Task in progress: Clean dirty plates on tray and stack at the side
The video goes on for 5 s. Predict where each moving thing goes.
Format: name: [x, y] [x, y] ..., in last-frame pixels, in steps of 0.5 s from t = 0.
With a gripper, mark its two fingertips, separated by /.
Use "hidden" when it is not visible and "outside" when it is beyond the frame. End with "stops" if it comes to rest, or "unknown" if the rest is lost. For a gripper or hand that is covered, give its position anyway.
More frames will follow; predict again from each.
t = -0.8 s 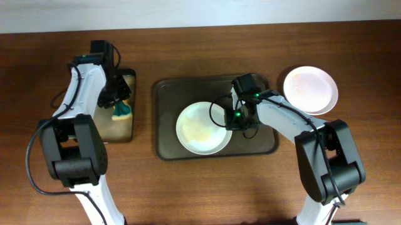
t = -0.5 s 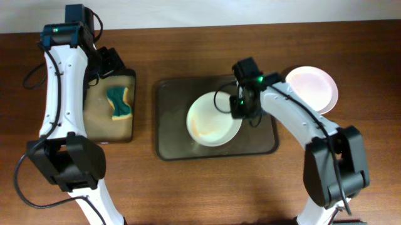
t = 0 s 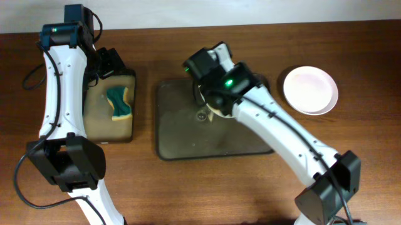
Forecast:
white plate: [223, 94] [218, 78] [244, 85] [280, 82] [293, 85] [305, 88] [311, 89] stops
robot's right gripper: [243, 74]/[243, 74] [223, 60]/[223, 60] [246, 79]/[246, 79] [344, 92]/[345, 92] [334, 87]/[341, 93] [322, 116]/[328, 120] [298, 158]/[332, 163] [285, 160]/[320, 149] [272, 141]/[305, 129] [281, 137]/[314, 133] [282, 137]/[315, 134]

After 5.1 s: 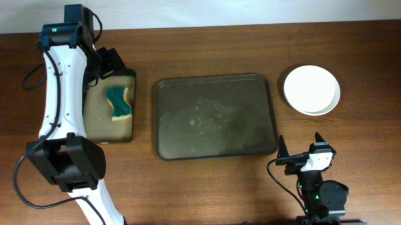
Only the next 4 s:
robot's left gripper: [90, 87]/[119, 71] [87, 91]/[117, 75] [86, 108]/[121, 95] [96, 131]/[134, 132] [103, 141]/[137, 140] [101, 143]/[136, 142] stops

